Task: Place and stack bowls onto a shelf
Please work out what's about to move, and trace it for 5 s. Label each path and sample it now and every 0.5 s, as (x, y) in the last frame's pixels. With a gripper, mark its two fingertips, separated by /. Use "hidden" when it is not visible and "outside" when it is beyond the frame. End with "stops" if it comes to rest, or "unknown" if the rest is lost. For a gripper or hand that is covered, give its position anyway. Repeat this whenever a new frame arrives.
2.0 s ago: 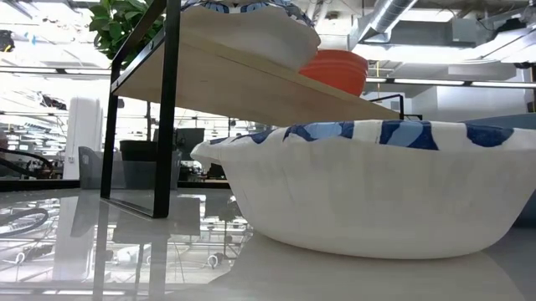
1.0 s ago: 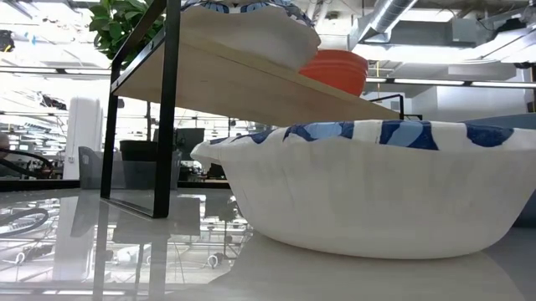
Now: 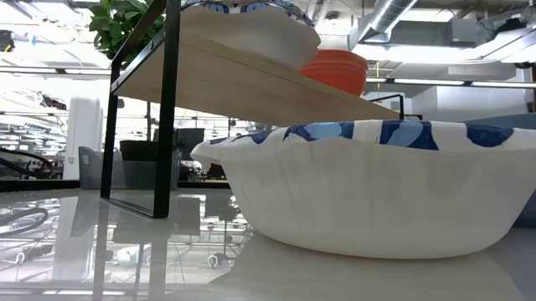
robot's left gripper: outside outside outside outside outside outside outside outside outside outside (204, 28)/(204, 28)

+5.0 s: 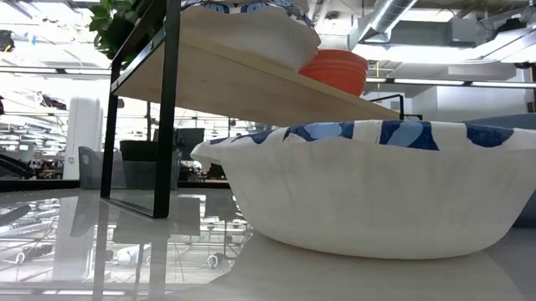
white paper bowl with blue rim: (241, 38) (241, 38) (242, 36) (242, 34) (245, 33) (245, 33) (245, 33) (233, 34) (221, 34) (215, 34) (210, 34)
robot's left gripper: (204, 28)/(204, 28) (197, 28)/(197, 28) (204, 33)/(204, 33) (206, 37)/(208, 35) (206, 25)/outside (166, 36)/(187, 3) outside outside outside outside outside
robot's right gripper: outside outside outside outside outside outside outside (352, 24)/(338, 40) (301, 41)/(301, 56) outside/(382, 6) outside

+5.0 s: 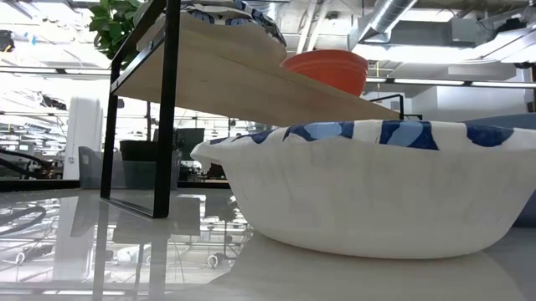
white paper bowl with blue rim: (373, 186) (373, 186) (373, 186) (366, 185) (380, 133) (412, 54) hidden hidden hidden hidden hidden
robot's right gripper: outside outside/(529, 7) outside/(509, 139) outside/(470, 163) outside/(534, 173) outside outside outside outside outside outside

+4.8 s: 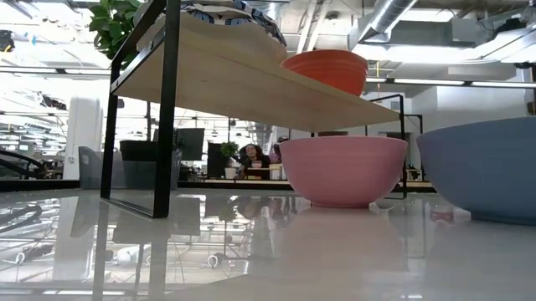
white paper bowl with blue rim: hidden hidden hidden hidden hidden hidden hidden hidden (199, 2) (203, 12) (207, 21)
robot's left gripper: outside outside outside outside outside outside outside outside outside (173, 17)/(173, 17) (179, 22)/(179, 22)

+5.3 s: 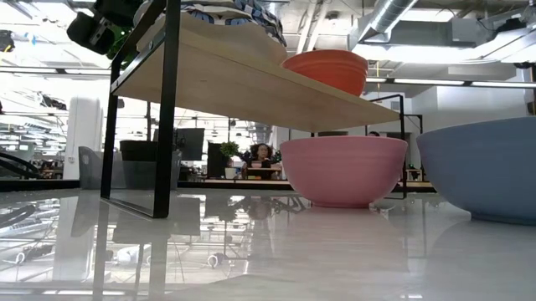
large blue bowl: (521, 169) (521, 169) (521, 169) (521, 169) (521, 169) (521, 169) (521, 169) (521, 169) (521, 169) (521, 169) (504, 168)
robot's left gripper: (178, 30)/(183, 22) (165, 35)/(180, 12) (139, 41)/(157, 17) outside outside outside outside outside outside stops
robot's right gripper: outside outside outside outside outside outside (465, 48)/(461, 64) outside outside outside outside

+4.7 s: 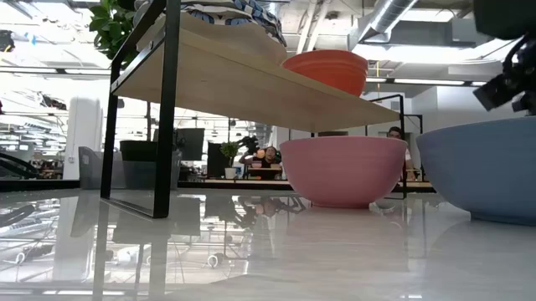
pink bowl: (343, 171) (332, 170) (304, 170) (297, 171) stops
large blue bowl: (521, 169) (493, 167) (436, 166) (423, 166) stops
teal green bowl: hidden hidden hidden hidden (340, 10) (333, 27) (335, 38) (330, 56) (325, 72) stops
robot's right gripper: outside outside outside outside (358, 16)/(359, 17) (344, 51)/(345, 51) (347, 62)/(348, 63) (344, 57)/(349, 65) (335, 30)/(340, 39) (336, 39)/(336, 41) (338, 58)/(338, 59)

